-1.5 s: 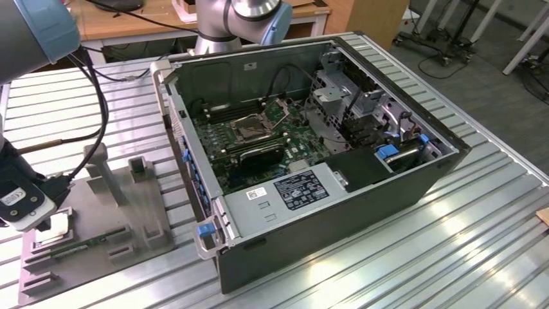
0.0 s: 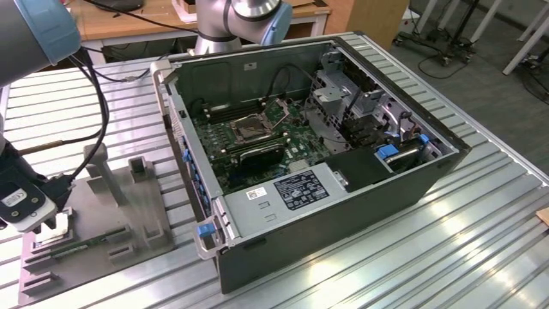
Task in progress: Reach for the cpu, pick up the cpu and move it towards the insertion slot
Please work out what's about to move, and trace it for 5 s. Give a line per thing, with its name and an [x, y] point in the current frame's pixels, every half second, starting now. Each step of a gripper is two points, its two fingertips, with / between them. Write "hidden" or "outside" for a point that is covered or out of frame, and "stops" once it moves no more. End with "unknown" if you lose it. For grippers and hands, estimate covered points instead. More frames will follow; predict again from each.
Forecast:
black two-finger gripper: [38, 233]/[54, 227] [34, 234]/[58, 226] [31, 235]/[61, 225] [28, 237]/[65, 224] [25, 238]/[68, 223] [26, 239]/[69, 224] [27, 239]/[70, 225] stops

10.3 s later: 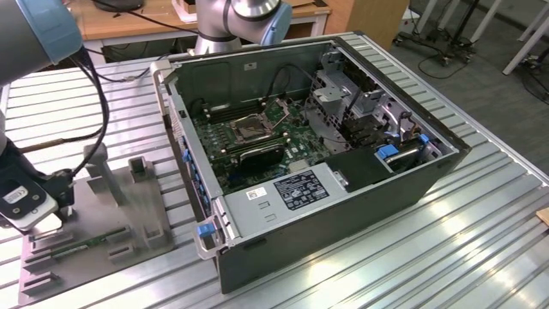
silver square CPU: [45, 221] [39, 215] [35, 212] [35, 211] [35, 211] [34, 210] [33, 210] [32, 209] [30, 208] [29, 206] [27, 205]
black two-finger gripper: [26, 233]/[64, 221] [19, 228]/[60, 215] [15, 225]/[57, 212] [15, 225]/[57, 211] [14, 224]/[56, 211] [13, 224]/[55, 210] [13, 223]/[55, 210] [12, 222]/[54, 209] [10, 221]/[52, 207] [8, 219]/[50, 206] [5, 218]/[49, 204]

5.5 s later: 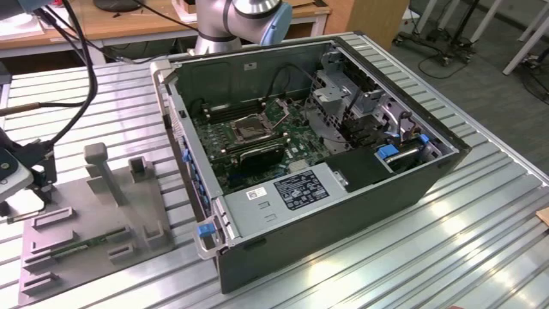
silver square CPU: [25, 203] [24, 202] [22, 201] [21, 200] [20, 198] [19, 197] [17, 195] [16, 194] stops
black two-finger gripper: [3, 216]/[47, 203] [2, 215]/[46, 202] [2, 214]/[45, 201] [1, 213]/[44, 200] [0, 212]/[43, 199] [0, 210]/[42, 197] [0, 209]/[41, 196] [0, 208]/[40, 195] stops

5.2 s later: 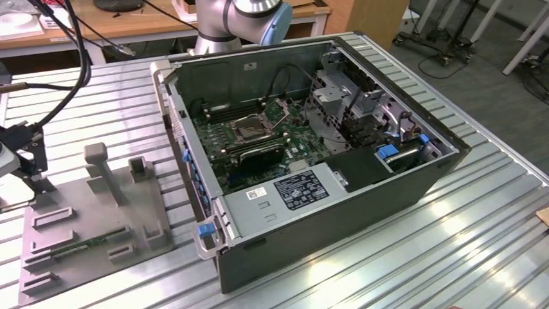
silver square CPU: [13, 191] [12, 190] [11, 190] [11, 189] [10, 188] [7, 184] [5, 182] [3, 179] [2, 176] [1, 174] [0, 171]
black two-finger gripper: [0, 205]/[37, 192] [0, 204]/[36, 191] [0, 204]/[35, 191] [0, 204]/[35, 191] [0, 203]/[34, 190] [0, 200]/[30, 187] [0, 197]/[28, 184] [0, 195]/[26, 182] [0, 192]/[24, 179] [0, 190]/[21, 177] [0, 188]/[19, 175]

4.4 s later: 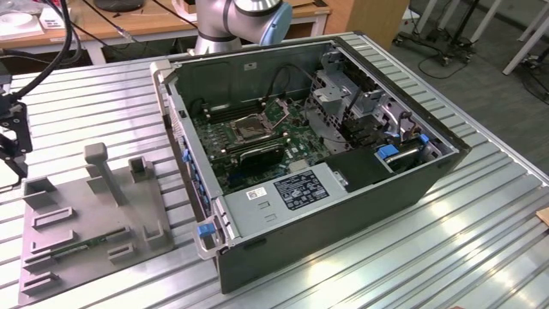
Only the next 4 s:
silver square CPU: [1, 174] [0, 172] [0, 170] [0, 167] stops
black two-finger gripper: [0, 191]/[21, 178] [0, 188]/[19, 175] [0, 186]/[16, 173] [0, 183]/[14, 170] [0, 180]/[11, 167] stops

